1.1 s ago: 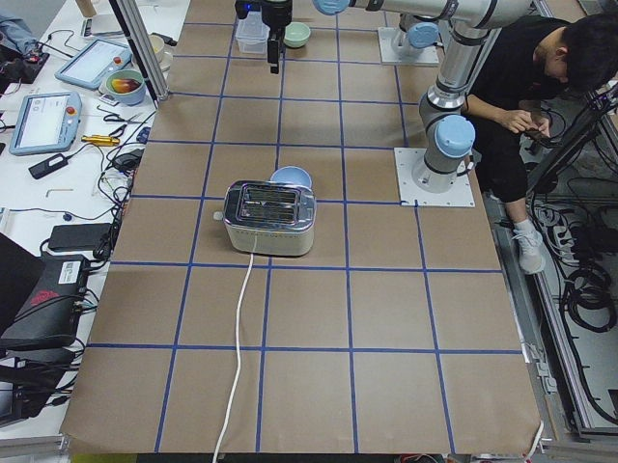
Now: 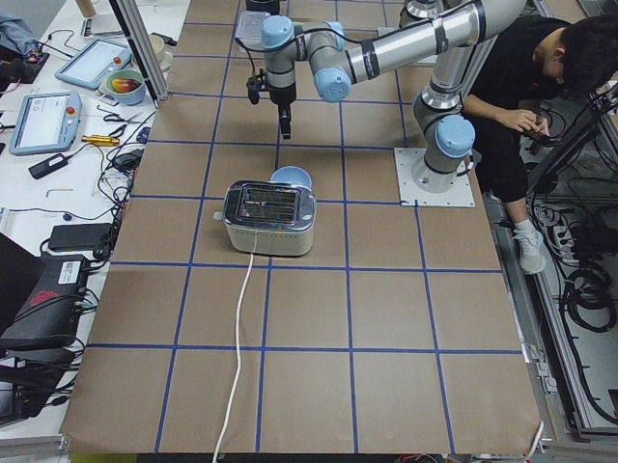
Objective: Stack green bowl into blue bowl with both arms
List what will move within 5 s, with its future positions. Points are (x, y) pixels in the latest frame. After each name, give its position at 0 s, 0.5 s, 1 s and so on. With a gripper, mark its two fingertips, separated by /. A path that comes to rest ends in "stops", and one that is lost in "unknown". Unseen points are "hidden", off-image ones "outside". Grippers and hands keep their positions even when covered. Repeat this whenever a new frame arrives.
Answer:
blue bowl: (291, 181) (291, 181) (289, 175) (284, 154) (278, 133) (279, 105) (279, 92) stops
green bowl: hidden hidden (295, 35) hidden hidden hidden hidden hidden hidden (285, 45) (282, 59)
left gripper: (287, 139)/(286, 132) (292, 159)/(291, 152) (293, 167)/(292, 160) (286, 145)/(285, 139) (278, 123)/(278, 119) (279, 94)/(279, 91) (275, 84)/(275, 80) (265, 87)/(266, 82) (256, 90)/(257, 84) (272, 81)/(273, 76) (276, 79)/(277, 74)

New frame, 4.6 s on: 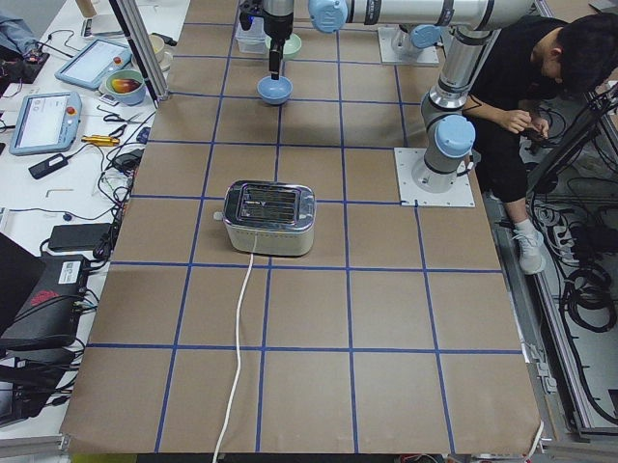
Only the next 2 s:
green bowl: (285, 45) (282, 61) (279, 77) (277, 81) (275, 85)

